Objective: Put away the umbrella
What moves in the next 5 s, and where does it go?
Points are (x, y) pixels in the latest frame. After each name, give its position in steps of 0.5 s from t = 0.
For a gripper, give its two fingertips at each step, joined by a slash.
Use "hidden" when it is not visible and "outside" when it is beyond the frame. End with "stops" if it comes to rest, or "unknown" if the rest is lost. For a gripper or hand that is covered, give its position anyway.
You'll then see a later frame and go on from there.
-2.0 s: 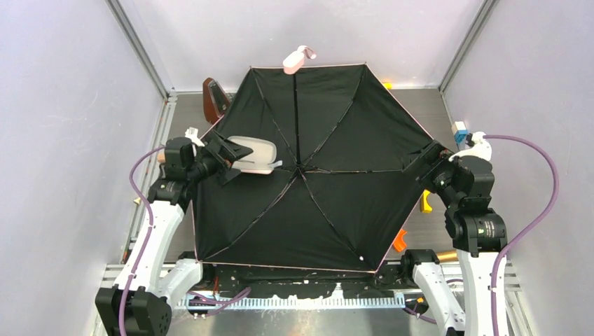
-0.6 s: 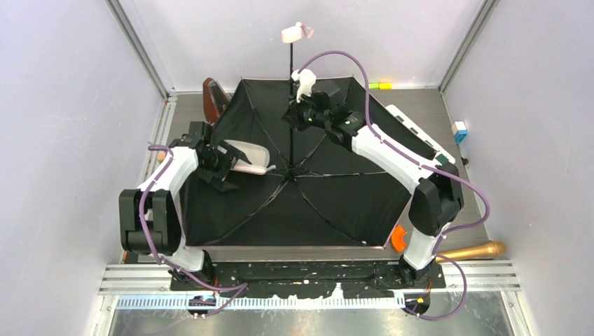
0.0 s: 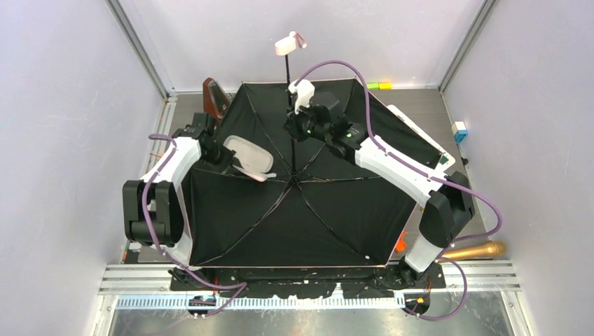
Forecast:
pink umbrella with black lining: (301, 174) (359, 149) (400, 147) (397, 168) (384, 176) (367, 175) (350, 175) (349, 177) (354, 181) (374, 158) (393, 99)
pale pink clamshell case: (248, 158) (200, 148) (197, 192) (200, 205) stops
robot's left gripper: (241, 171)/(242, 170) (196, 153)/(197, 151) (191, 192)/(214, 170) (245, 150)/(260, 132) (259, 113)/(276, 114) (290, 105)/(304, 107) (262, 108)/(270, 109) (260, 110)/(267, 111) (265, 115)/(272, 117) (269, 120)/(276, 124) (242, 130)/(260, 144)
robot's right gripper: (285, 126)/(286, 125) (319, 107)/(321, 106) (368, 99)/(371, 98) (351, 143)/(354, 141) (336, 144)/(338, 142) (325, 147)/(326, 144) (316, 161)/(336, 139) (322, 141)/(338, 152) (321, 153)/(317, 179) (319, 153)/(317, 159) (324, 85)/(324, 88)

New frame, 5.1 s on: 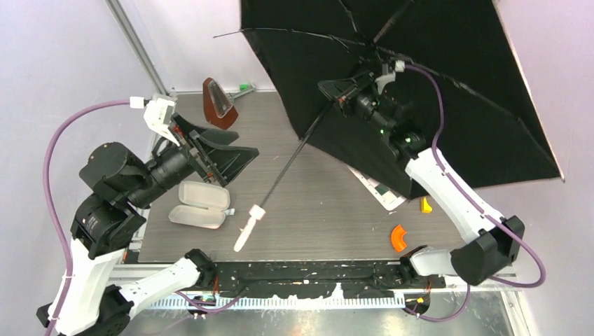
pink umbrella with black lining: (394, 93) (348, 89) (328, 132) (312, 137) (307, 140) (306, 147) (305, 145) (307, 129) (312, 107) (305, 116) (304, 116)
robot's left gripper: (241, 133)/(260, 146) (280, 167)/(300, 172) (303, 199)/(320, 200) (314, 208)/(315, 208) (314, 208)/(315, 208) (316, 211)/(316, 211) (313, 212)/(314, 212) (304, 209)/(305, 210) (291, 188)/(292, 189) (279, 180)/(280, 180) (275, 184)/(276, 184)
robot's right gripper: (321, 84)/(322, 86) (312, 109)/(313, 110) (307, 136)/(309, 136) (293, 138)/(303, 137) (300, 128)/(311, 127) (291, 118)/(302, 118) (292, 115)/(296, 116) (292, 117)/(297, 118) (301, 103)/(306, 103) (273, 144)/(277, 145) (274, 154)/(278, 157)

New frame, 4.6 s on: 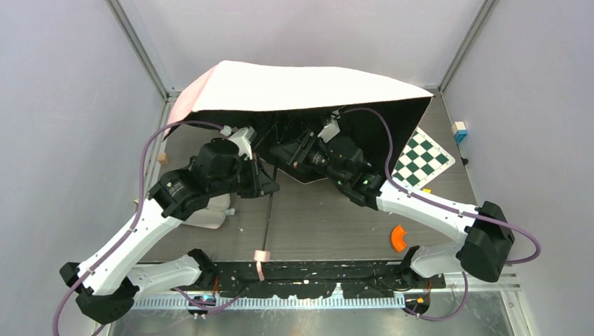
pink umbrella with black lining: (302, 123) (304, 113) (308, 110) (318, 135) (328, 171) (322, 178) (317, 184) (311, 183) (308, 178) (305, 180) (302, 161)
robot's left gripper: (275, 185)/(277, 185) (276, 177)/(277, 176) (270, 145)/(271, 145) (284, 192)/(285, 191) (291, 190)/(292, 190) (276, 194)/(297, 190) (250, 225)/(273, 226) (266, 239)/(268, 239) (273, 229)/(274, 229) (278, 214)/(279, 214) (280, 181)/(295, 183)
robot's right gripper: (271, 152)/(275, 154) (273, 147)/(277, 149) (268, 112)/(271, 114) (287, 175)/(291, 181) (297, 182)/(312, 190) (301, 182)/(317, 197) (291, 176)/(309, 192) (295, 188)/(306, 194) (298, 181)/(300, 182) (290, 191)/(291, 192) (297, 178)/(299, 178)

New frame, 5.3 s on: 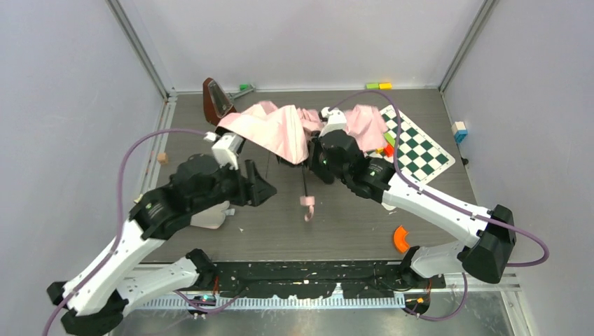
pink umbrella with black lining: (303, 139) (297, 107) (293, 161) (288, 187) (301, 191) (302, 195) (295, 197) (297, 192) (299, 192) (294, 196) (294, 198)
robot's left gripper: (259, 186)/(276, 188) (236, 207)/(250, 207) (236, 220)/(249, 218) (224, 200)/(242, 199) (234, 170)/(254, 166) (258, 178)/(276, 174) (264, 189)/(281, 184) (272, 207)/(289, 203) (269, 203)/(270, 203) (266, 205)/(267, 205) (265, 208)/(274, 208)
robot's right gripper: (302, 152)/(304, 152) (297, 65)/(299, 64) (277, 193)/(279, 192) (283, 182)/(285, 181) (297, 176)/(299, 175) (312, 199)/(317, 197) (304, 191)/(327, 182) (313, 224)/(335, 220) (313, 171)/(336, 159) (313, 171)/(321, 168) (308, 193)/(330, 186)

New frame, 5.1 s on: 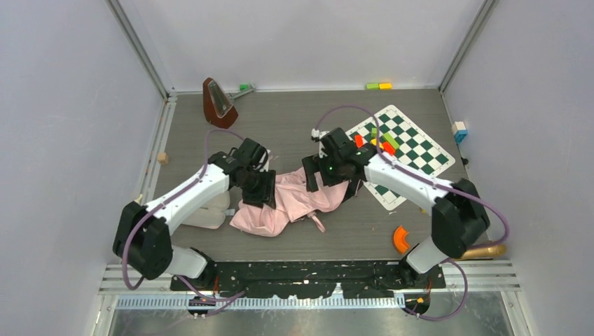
pink umbrella with black lining: (294, 199) (294, 199) (295, 198) (298, 200) (303, 199) (303, 189) (293, 180) (283, 181) (284, 200) (280, 211) (281, 220)
robot's left gripper: (263, 206)/(274, 206) (244, 213)/(268, 211) (254, 217)/(275, 211) (254, 212)/(277, 204) (278, 203)/(294, 193) (285, 189)/(294, 177) (291, 165)/(292, 160) (285, 154)/(285, 153) (277, 165)/(277, 165) (259, 203)/(282, 197) (265, 219)/(285, 211)
robot's right gripper: (308, 189)/(331, 181) (299, 184)/(321, 173) (299, 204)/(309, 198) (310, 196)/(315, 194) (298, 200)/(301, 199) (290, 192)/(293, 192) (275, 172)/(276, 175) (291, 169)/(295, 182) (309, 178)/(328, 181) (305, 216)/(327, 210) (303, 230)/(325, 224)

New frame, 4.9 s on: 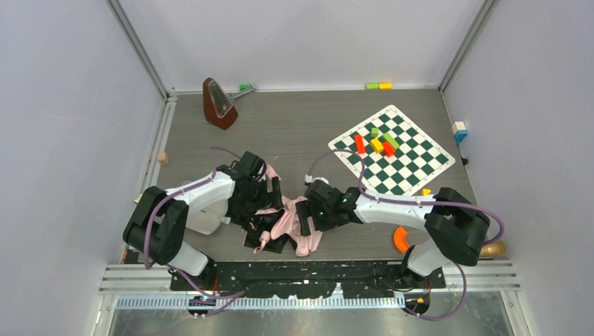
pink umbrella with black lining: (280, 221) (286, 212) (283, 212) (282, 209) (293, 208) (290, 212) (287, 216) (287, 213) (289, 206) (291, 196) (292, 184)
robot's left gripper: (262, 218)/(284, 212) (278, 216)/(289, 200) (281, 211)/(291, 193) (278, 214)/(290, 192) (256, 193)/(279, 179) (249, 189)/(269, 177) (263, 214)/(282, 204) (277, 211)/(290, 195) (290, 211)/(303, 193) (299, 185)/(307, 170) (299, 170)/(304, 161)
robot's right gripper: (303, 232)/(326, 226) (317, 199)/(341, 193) (295, 221)/(315, 208) (301, 220)/(308, 216) (312, 221)/(319, 217) (311, 226)/(317, 221) (309, 225)/(315, 221) (299, 224)/(305, 221) (293, 223)/(299, 222) (286, 191)/(288, 194) (284, 181)/(287, 186)

